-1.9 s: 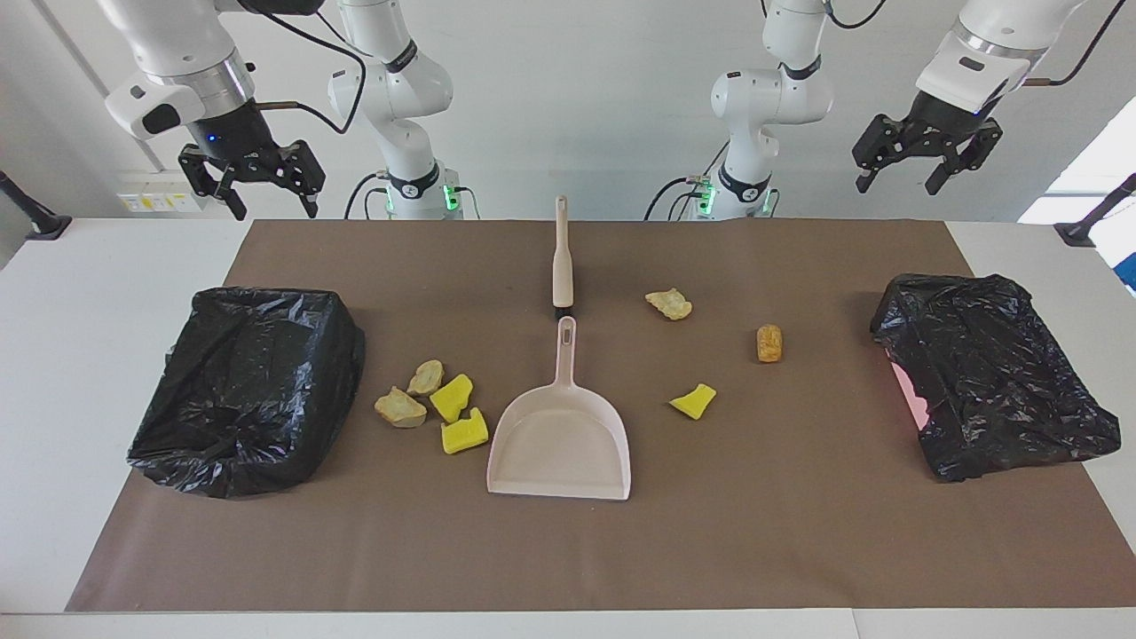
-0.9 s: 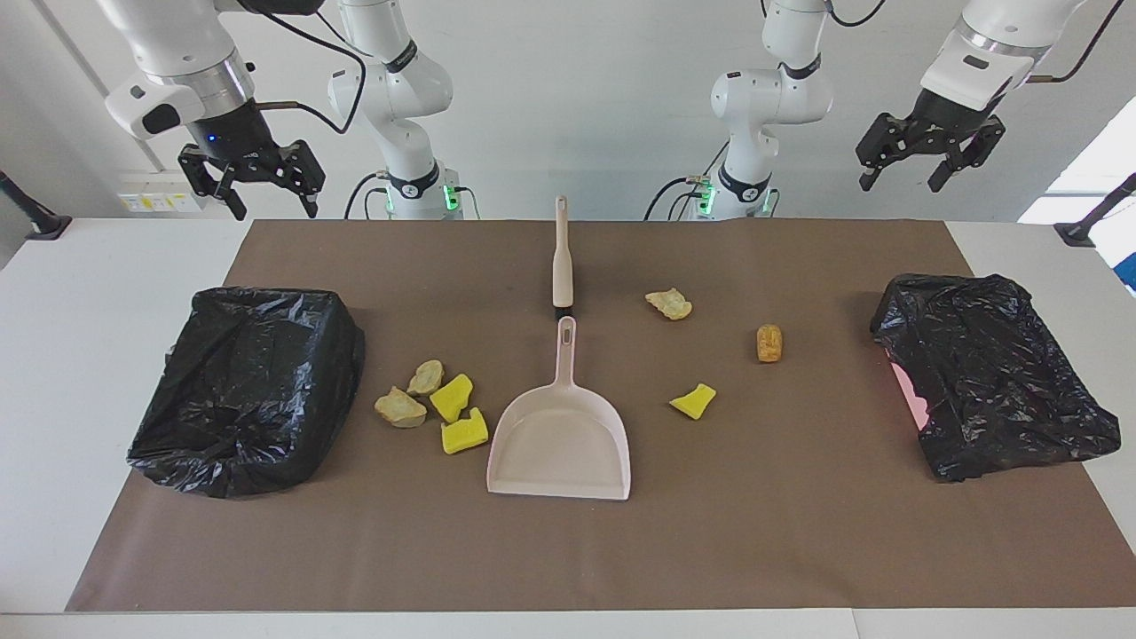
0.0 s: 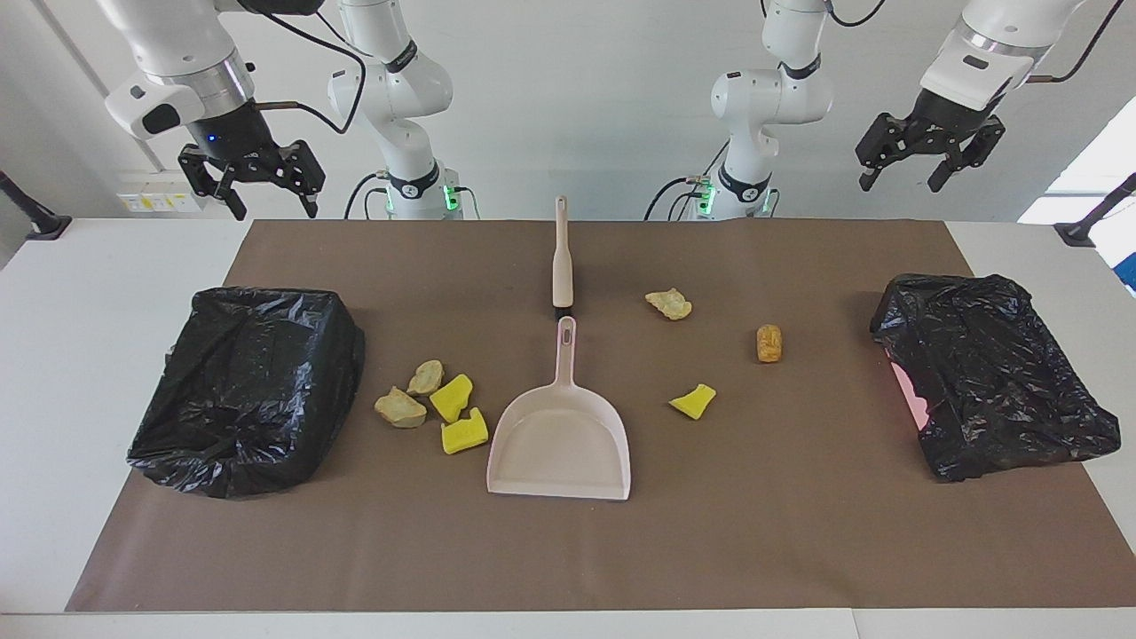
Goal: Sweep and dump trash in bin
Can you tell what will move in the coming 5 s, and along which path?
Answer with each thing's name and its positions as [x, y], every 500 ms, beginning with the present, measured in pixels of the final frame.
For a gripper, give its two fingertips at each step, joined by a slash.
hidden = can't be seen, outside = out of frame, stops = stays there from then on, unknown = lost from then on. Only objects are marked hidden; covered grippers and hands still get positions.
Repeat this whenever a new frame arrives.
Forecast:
robot's left gripper: [868, 186]/[932, 186] [868, 186]/[932, 185] [855, 185]/[919, 186] [779, 168]/[842, 173] [702, 169]/[759, 175] [610, 180]/[660, 185] [577, 176]/[622, 182] [545, 191]/[586, 194] [545, 209]/[579, 211] [549, 219]/[578, 220] [559, 223]/[571, 224]
robot's right gripper: [245, 216]/[311, 214] [245, 216]/[311, 214] [245, 216]/[312, 214] [246, 216]/[312, 214] [296, 241]/[360, 236] [356, 286]/[416, 280] [462, 335]/[517, 335] [514, 370]/[566, 373] [534, 370]/[584, 372] [538, 368]/[585, 370] [552, 372]/[569, 372]

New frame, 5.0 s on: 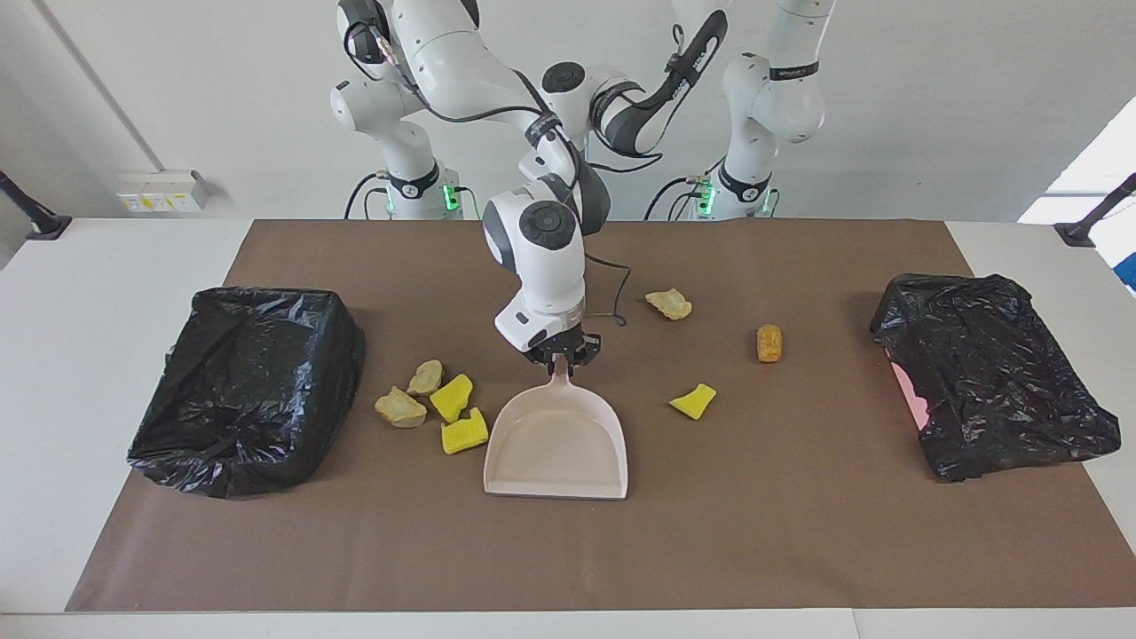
pink dustpan: [556, 433] [554, 430] [545, 414] [530, 385] [532, 360] [565, 338] [575, 335] stops
beige hand brush: hidden [602, 272] [634, 275] [691, 286] [776, 304] [772, 311] [735, 314] [712, 298] [694, 280] [674, 289] [666, 308]
pale beige scrap: [669, 304] [669, 304] [669, 304] [669, 304] [669, 304] [669, 304] [669, 304] [665, 302] [663, 304] [657, 316] [646, 333]
orange-brown nugget: [769, 343] [769, 343] [769, 343] [769, 343] [769, 343] [761, 347] [728, 356] [701, 364] [694, 367] stops
robot's left gripper: [559, 223]/[570, 223] [598, 224]/[610, 224] [648, 224]/[661, 223] [712, 245]/[724, 241] [777, 258]/[788, 251] [730, 261]/[740, 255] [685, 260]/[696, 257] [665, 250]/[676, 245] [640, 236]/[648, 229] [612, 250]/[619, 243] [618, 269]/[627, 264]
robot's right gripper: [552, 372]/[569, 373] [539, 364]/[556, 363] [497, 339]/[514, 333] [468, 324]/[481, 313] [491, 320]/[498, 307] [518, 315]/[523, 302] stops

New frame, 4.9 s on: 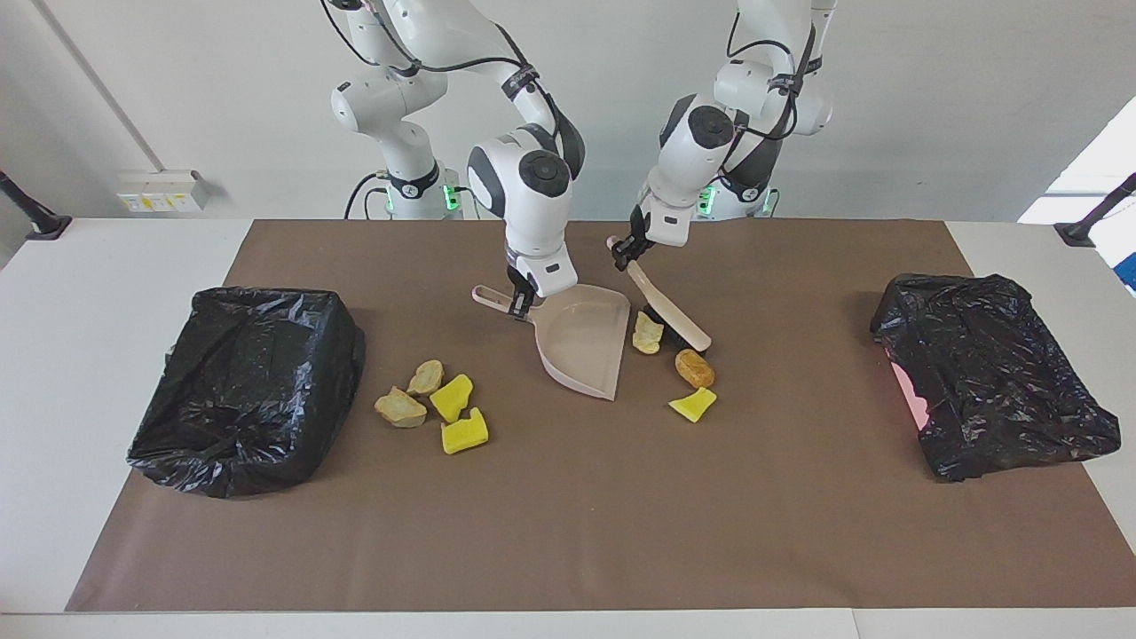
pink dustpan: [575, 335] [575, 335] [575, 335] [575, 335] [575, 335] [575, 335] [575, 335] [575, 335] [554, 333] [531, 329] [380, 295]
beige hand brush: [667, 307] [660, 313] [669, 317] [706, 335] [735, 379] [688, 352] [639, 328] [625, 320] [651, 327] [665, 330] [605, 266]
pale beige scrap: [648, 332] [637, 339] [631, 343] [634, 343] [634, 343] [626, 334] [604, 326] [595, 323] [576, 321] [556, 315] [418, 283]
orange-brown nugget: [694, 367] [687, 377] [683, 383] [683, 383] [683, 383] [645, 364] [602, 344] [589, 340] [567, 340] [543, 334] [392, 304]
yellow sponge wedge: [694, 405] [695, 406] [696, 406] [696, 406] [694, 407] [652, 389] [601, 376] [583, 369] [559, 365] [534, 361] [371, 331]
robot's left gripper: [619, 268]/[627, 262] [621, 273]/[632, 271] [671, 250]/[684, 251] [731, 293]/[745, 296] [744, 318]/[758, 321] [708, 294]/[720, 297] [640, 264]/[652, 269] [638, 262]/[650, 266] [663, 272]/[675, 274] [643, 256]/[656, 256] [593, 217]/[605, 217]
robot's right gripper: [521, 319]/[526, 307] [521, 319]/[526, 307] [521, 319]/[526, 307] [521, 319]/[526, 307] [521, 319]/[526, 307] [521, 319]/[526, 307] [521, 319]/[526, 307] [521, 319]/[526, 307] [508, 318]/[514, 305] [419, 287]/[427, 274] [311, 264]/[323, 251]

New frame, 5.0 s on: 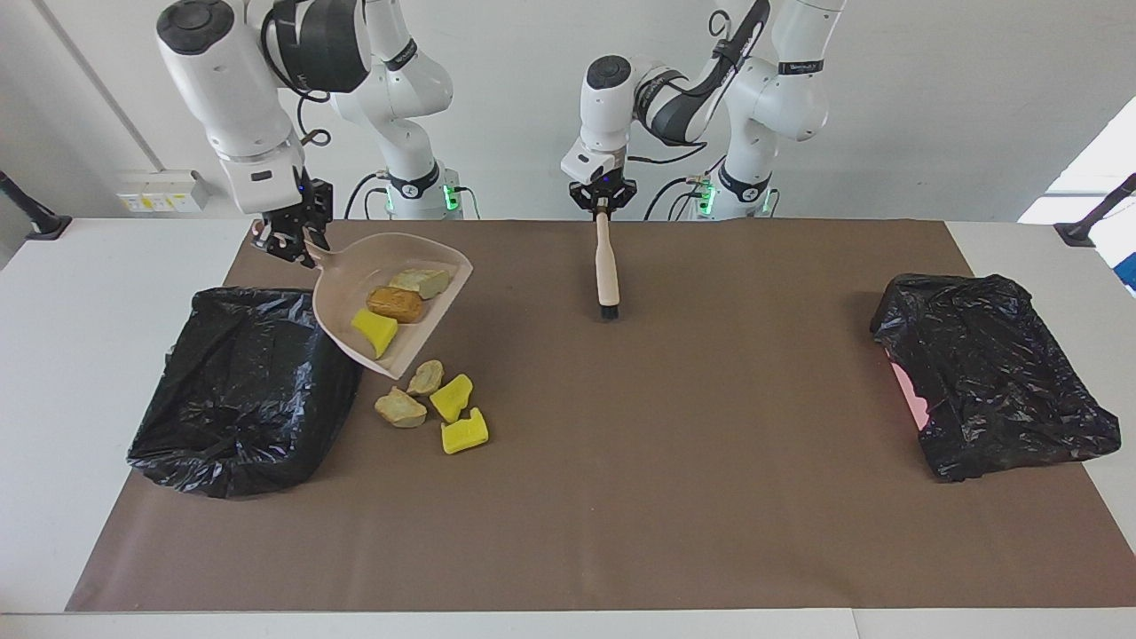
pink dustpan: [383, 295] [248, 312] [202, 325] [192, 332] [181, 339] [169, 340] [172, 331] [174, 315] [201, 298] [271, 293] [333, 304]
beige hand brush: [605, 266] [588, 238] stops
pale beige scrap: [421, 282] [291, 302] [253, 312] [246, 316] [238, 321] [233, 328] [253, 341] [256, 341] [257, 341] hidden [257, 341]
orange-brown nugget: [396, 304] [259, 319] [221, 332] [262, 348] [295, 360] stops
yellow sponge wedge: [375, 330] [232, 344] [196, 356] [201, 364] [205, 370] [207, 370] [229, 360] [239, 371] stops
robot's left gripper: [594, 218]/[606, 218] [576, 196]/[587, 196] [574, 191]/[585, 191] [567, 195]/[583, 194] [574, 210]/[620, 211] [653, 254]/[708, 259] [777, 245]/[841, 252] [874, 182]/[943, 184] [897, 167]/[967, 172] [897, 178]/[966, 182] [891, 177]/[959, 182]
robot's right gripper: [313, 265]/[325, 251] [172, 269]/[188, 257] [115, 282]/[132, 270] [101, 295]/[114, 280] [100, 307]/[110, 292] [99, 316]/[105, 299] [104, 303]/[108, 288] [110, 288]/[112, 272] [123, 261]/[128, 246] [212, 240]/[223, 228] [286, 254]/[303, 245]

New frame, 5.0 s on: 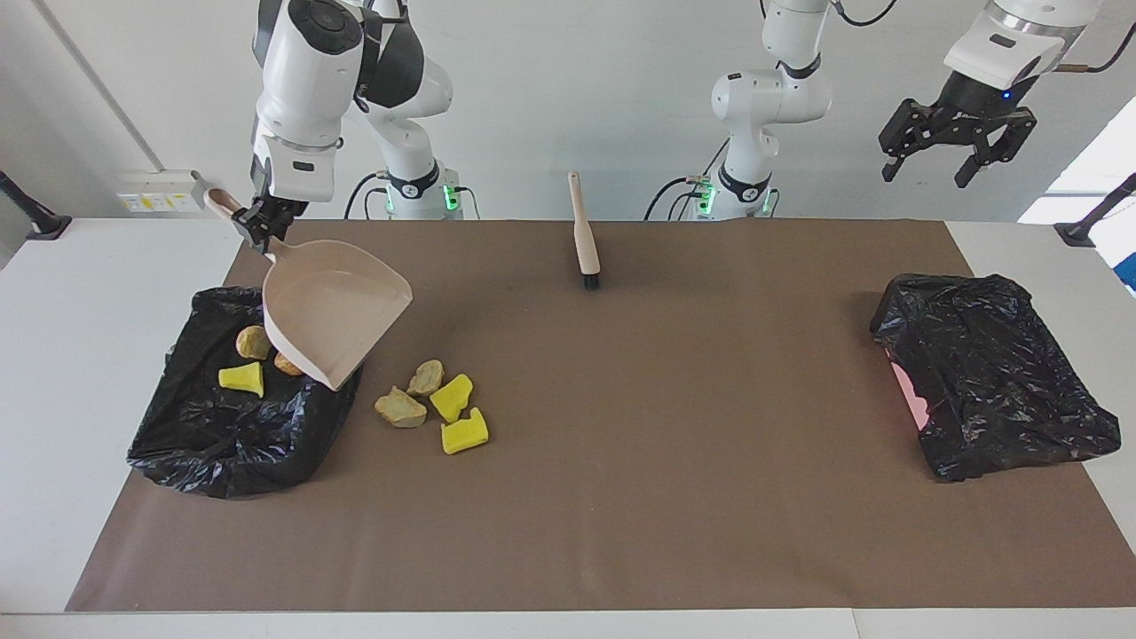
pink dustpan: [330, 304] [460, 340] [504, 362] [547, 384] [590, 409] [617, 424] stops
robot's left gripper: [891, 177]/[959, 182] [889, 175]/[956, 179] [889, 174]/[956, 178] [889, 174]/[956, 178] [889, 174]/[956, 178] [880, 170]/[947, 174] [876, 177]/[942, 182] [801, 231]/[865, 242] [705, 302]/[764, 311] [605, 342]/[657, 347] [590, 338]/[638, 342]
robot's right gripper: [284, 253]/[301, 245] [418, 274]/[436, 269] [515, 311]/[532, 309] [592, 361]/[609, 359] [598, 361]/[614, 359] [589, 362]/[620, 358] [537, 331]/[589, 328] [543, 271]/[594, 269] [554, 221]/[598, 217] [562, 196]/[602, 194] [558, 196]/[597, 194]

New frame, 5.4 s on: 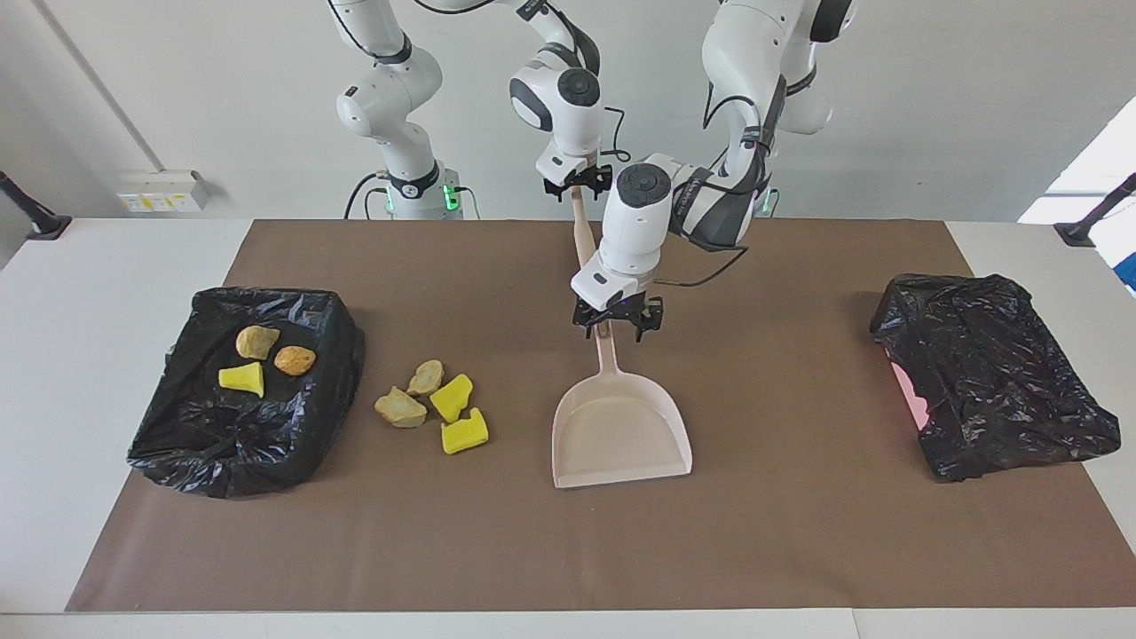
pink dustpan: [619, 424] [619, 424] [619, 424] [617, 418] [614, 410] [618, 397] [617, 391] [611, 382] stops
beige hand brush: [584, 236] [580, 238] [579, 238] [539, 255] [489, 278] [428, 328] [402, 347] [371, 390] [404, 391] [459, 378] [526, 362]
small beige lump: [426, 376] [426, 376] [426, 376] [426, 376] [426, 376] [426, 376] [426, 376] [431, 376] [444, 372] [485, 363] [546, 349]
large beige lump: [399, 408] [399, 408] [399, 408] [399, 408] [399, 408] [399, 408] [399, 408] [408, 408] [432, 407] [483, 400] [548, 392]
yellow sponge chunk: [453, 396] [453, 396] [453, 396] [453, 396] [453, 396] [453, 396] [453, 396] [456, 396] [472, 393] [517, 384] [575, 374]
notched yellow sponge piece: [465, 431] [465, 431] [465, 431] [465, 431] [465, 431] [465, 431] [465, 431] [465, 431] [472, 433] [498, 440] [529, 446]
robot's left gripper: [590, 335]/[636, 338] [590, 336]/[629, 338] [592, 335]/[615, 336] [597, 335]/[614, 336] [647, 320]/[664, 327] [685, 328]/[697, 340] [684, 329]/[694, 343] [680, 320]/[697, 345] [678, 330]/[688, 343] stops
robot's right gripper: [561, 199]/[596, 197] [573, 203]/[584, 202] [574, 200]/[586, 200] [546, 209]/[557, 209] [492, 231]/[505, 232] [421, 278]/[435, 279] [364, 318]/[378, 319] [351, 336]/[366, 337] [393, 334]/[407, 334] [451, 324]/[464, 323] [518, 312]/[531, 310]

